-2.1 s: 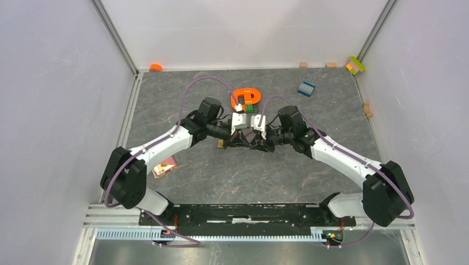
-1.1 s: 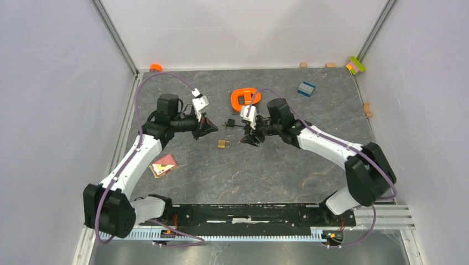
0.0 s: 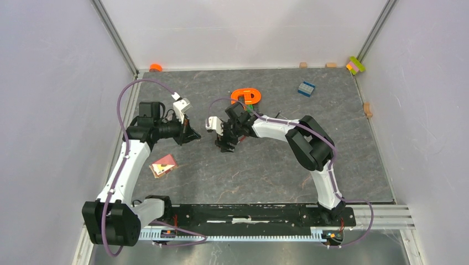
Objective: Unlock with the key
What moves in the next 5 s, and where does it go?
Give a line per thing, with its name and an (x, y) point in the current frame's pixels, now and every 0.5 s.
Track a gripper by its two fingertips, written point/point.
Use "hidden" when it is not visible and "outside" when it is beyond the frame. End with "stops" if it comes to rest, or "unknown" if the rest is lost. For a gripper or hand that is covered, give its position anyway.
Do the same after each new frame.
brass padlock: hidden hidden (238, 144) (246, 142) (250, 145) stops
small silver key: hidden hidden (206, 138) (220, 138) (232, 144) (236, 144) stops
robot's left gripper: (200, 136)/(200, 136) (200, 137)/(200, 137) (204, 136)/(204, 136) (222, 136)/(222, 136) (235, 142)/(235, 142) (238, 141)/(238, 141) stops
robot's right gripper: (222, 150)/(222, 136) (222, 145)/(222, 139) (239, 145)/(239, 138) (247, 148)/(245, 140) (249, 148)/(248, 141) stops

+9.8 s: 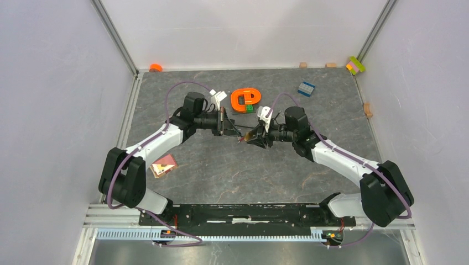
brass padlock: (250, 137) (249, 141) (250, 144) (248, 142) (249, 141) (250, 140) (249, 141) (250, 144) (249, 147) (253, 138) (252, 139)
robot's left gripper: (241, 134)/(241, 134) (241, 136)/(241, 136) (242, 138)/(242, 138) (243, 138)/(243, 138) (243, 137)/(245, 137) (242, 136)/(244, 137) (244, 138)/(244, 138) (245, 139)/(245, 139) (244, 146)/(244, 146) (243, 133)/(250, 142) (246, 136)/(252, 136)
robot's right gripper: (247, 140)/(249, 133) (247, 143)/(248, 136) (248, 147)/(248, 140) (246, 145)/(246, 139) (247, 144)/(247, 137) (248, 143)/(248, 136) (248, 143)/(249, 136) (248, 145)/(249, 139) (247, 150)/(247, 144) (248, 141)/(249, 134) (249, 141)/(250, 135)

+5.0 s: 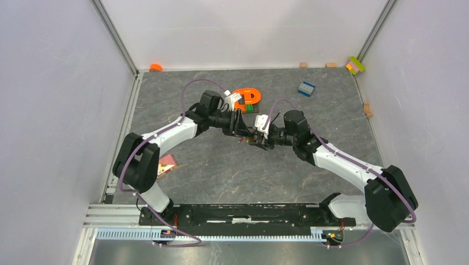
brass padlock: (252, 139) (252, 140) (251, 140) (251, 139) (250, 138) (244, 138) (240, 148) (241, 150) (240, 151) (239, 150) (230, 152)
robot's left gripper: (248, 136)/(252, 136) (253, 136)/(254, 136) (251, 135)/(251, 135) (251, 135)/(252, 135) (250, 135)/(250, 135) (244, 137)/(244, 137) (239, 149)/(239, 150) (239, 151)/(239, 152) (239, 152)/(239, 153) (238, 147)/(238, 148) (229, 153)/(229, 153)
robot's right gripper: (249, 141)/(250, 134) (251, 139)/(253, 132) (253, 142)/(257, 125) (254, 138)/(256, 129) (255, 136)/(261, 122) (262, 137)/(267, 124) (248, 144)/(249, 134) (242, 150)/(242, 141) (240, 151)/(240, 146) (244, 139)/(245, 136) (246, 137)/(248, 131)

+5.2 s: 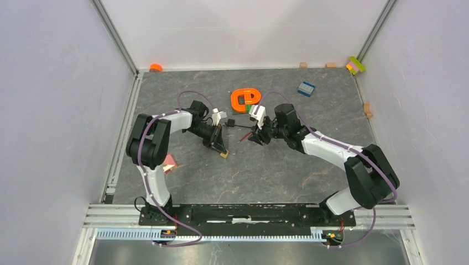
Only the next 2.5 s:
robot's left gripper: (225, 153)/(226, 153) (221, 147)/(225, 147) (206, 134)/(217, 137) (179, 105)/(197, 111) (165, 110)/(186, 113) (160, 113)/(182, 117)
robot's right gripper: (248, 138)/(251, 132) (253, 139)/(255, 133) (268, 132)/(273, 123) (282, 125)/(296, 111) (294, 125)/(312, 113) (299, 132)/(320, 120)

